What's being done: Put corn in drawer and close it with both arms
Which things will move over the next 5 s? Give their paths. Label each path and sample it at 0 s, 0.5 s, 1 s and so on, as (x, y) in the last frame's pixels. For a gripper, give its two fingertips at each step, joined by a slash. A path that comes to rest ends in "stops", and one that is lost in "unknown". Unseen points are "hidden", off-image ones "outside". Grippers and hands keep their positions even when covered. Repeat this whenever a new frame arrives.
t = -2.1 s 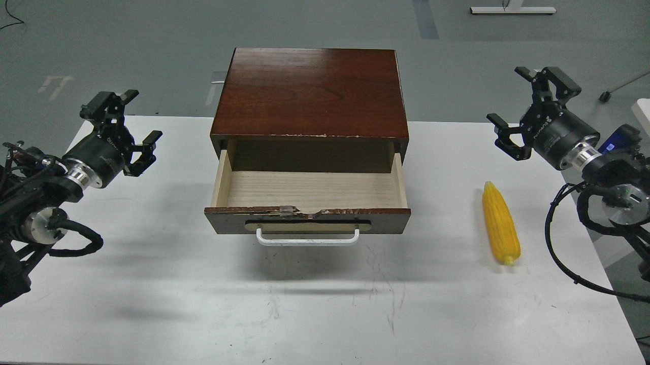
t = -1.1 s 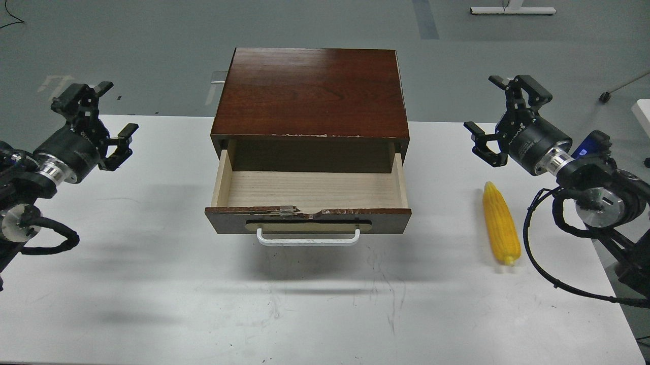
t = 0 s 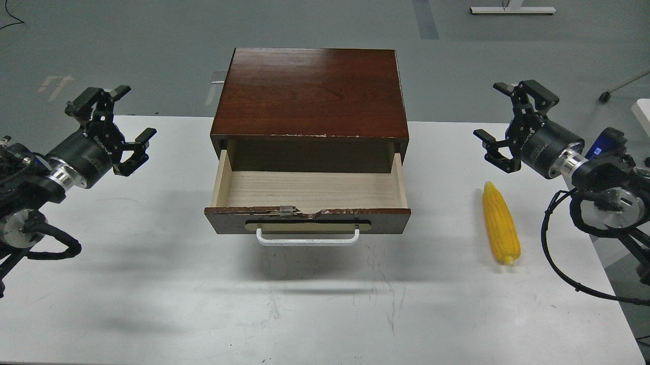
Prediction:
yellow corn cob: (501, 223) (501, 223) (501, 223) (495, 223) (485, 213) (496, 133) (366, 113) (312, 137) (302, 161) (299, 184) (298, 199)
robot's left gripper: (122, 83)/(148, 122) (132, 89)/(157, 127) (124, 88)/(149, 127) (120, 94)/(144, 132) (120, 100)/(143, 138) (119, 101)/(143, 138) (112, 98)/(136, 136) (103, 94)/(128, 132) (105, 94)/(130, 132) (101, 92)/(127, 130) (97, 87)/(121, 125)
robot's right gripper: (498, 86)/(478, 129) (506, 151)/(538, 164) (484, 207)/(518, 211) (479, 221)/(488, 222) (486, 229)/(486, 229) (509, 127)/(509, 127) (377, 99)/(377, 99) (314, 171)/(319, 149) (317, 181)/(327, 134) (300, 89)/(327, 53) outside/(531, 47)

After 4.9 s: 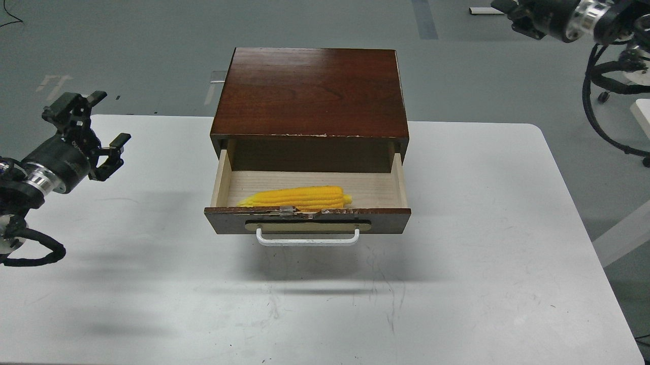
robot's left gripper: (98, 88)/(123, 126) (106, 70)/(125, 109) (110, 25)/(110, 58) (197, 106)/(197, 106) (213, 150)/(213, 150) (244, 186)/(244, 186) (279, 208)/(279, 208) (299, 259)/(299, 259) (322, 276)/(322, 276) (317, 265)/(317, 265) (304, 254)/(304, 254)
robot's right gripper: outside/(518, 23) (524, 90)/(504, 132) (504, 101)/(485, 144) (503, 118)/(487, 160) (510, 131)/(497, 172) (513, 147)/(503, 186) (513, 155)/(504, 194) (521, 159)/(512, 197) (518, 161)/(510, 199) (521, 165)/(512, 203) (521, 167)/(513, 205)

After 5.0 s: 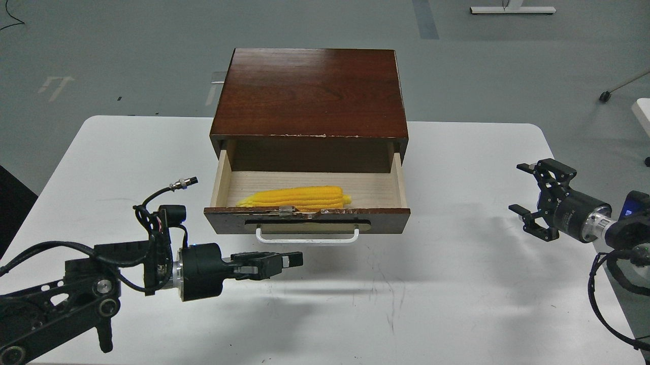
yellow corn cob: (298, 199) (298, 199) (296, 196) (297, 186) (298, 182) (296, 171) (294, 164) (294, 161) (295, 158) (295, 157) hidden
wooden drawer with white handle: (309, 192) (309, 192) (307, 188) (308, 180) (309, 176) (308, 170) (308, 167) (308, 163) (309, 161) (309, 160) (309, 155)
robot's left gripper: (304, 254)/(304, 254) (302, 249)/(302, 249) (302, 246)/(302, 246) (307, 230)/(307, 230) (316, 225)/(316, 225) (313, 210)/(313, 210) (315, 212)/(315, 212) (309, 203)/(309, 203) (313, 202)/(313, 202) (315, 207)/(315, 207) (311, 192)/(311, 192)
robot's right gripper: (521, 168)/(513, 205) (521, 172)/(513, 209) (521, 170)/(513, 207) (521, 170)/(513, 207) (521, 174)/(514, 210) (521, 176)/(514, 213) (520, 177)/(514, 213) stops

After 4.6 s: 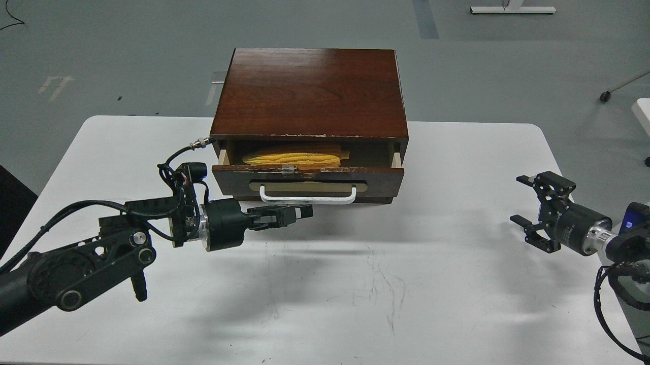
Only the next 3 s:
wooden drawer with white handle: (309, 160) (309, 153) (310, 146) (310, 139) stops
robot's left gripper: (313, 206)/(313, 206) (308, 191)/(308, 191) (314, 184)/(314, 184) (314, 175)/(314, 175) (321, 181)/(310, 185) (215, 54)/(220, 89) (121, 54)/(150, 93)
robot's right gripper: (521, 180)/(514, 216) (522, 181)/(515, 217) (525, 182)/(519, 219) (529, 182)/(522, 218) (532, 168)/(524, 204) (539, 96)/(515, 133) (500, 100)/(475, 136)

